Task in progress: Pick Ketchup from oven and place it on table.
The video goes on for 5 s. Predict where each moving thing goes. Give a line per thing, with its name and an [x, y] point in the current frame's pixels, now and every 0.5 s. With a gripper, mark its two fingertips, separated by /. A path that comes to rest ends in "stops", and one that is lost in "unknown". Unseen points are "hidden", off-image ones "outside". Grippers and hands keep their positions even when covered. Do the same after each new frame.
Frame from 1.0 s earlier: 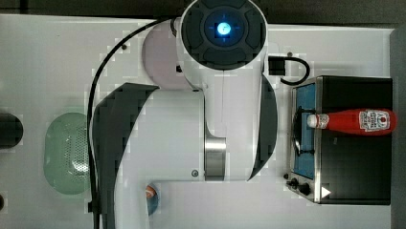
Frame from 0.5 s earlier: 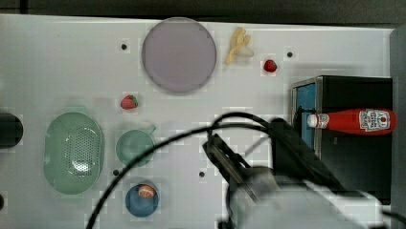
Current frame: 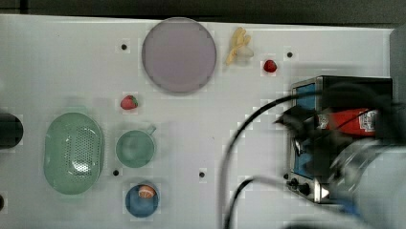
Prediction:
red ketchup bottle: [354, 121] [354, 121] [354, 121] [354, 122] [351, 125] [357, 122] [359, 115] [294, 76] hidden [193, 131] hidden
gripper: [318, 168]/[296, 123] [357, 153]/[348, 116] [379, 146]/[374, 109] [374, 136]/[376, 102] [360, 138]/[360, 111] [363, 140]/[363, 118] [378, 130]/[376, 104] [320, 82]/[309, 50] [218, 90]/[198, 68] [212, 125]/[196, 109] [230, 139]/[217, 122]

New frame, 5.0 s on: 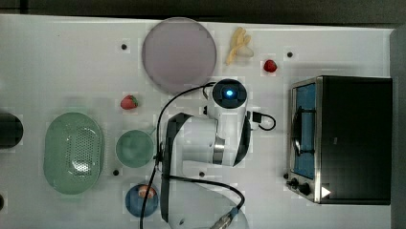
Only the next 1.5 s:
gripper: [229, 139]/[216, 122] [228, 140]/[212, 120] [227, 120]/[205, 96] [266, 105]/[229, 62]

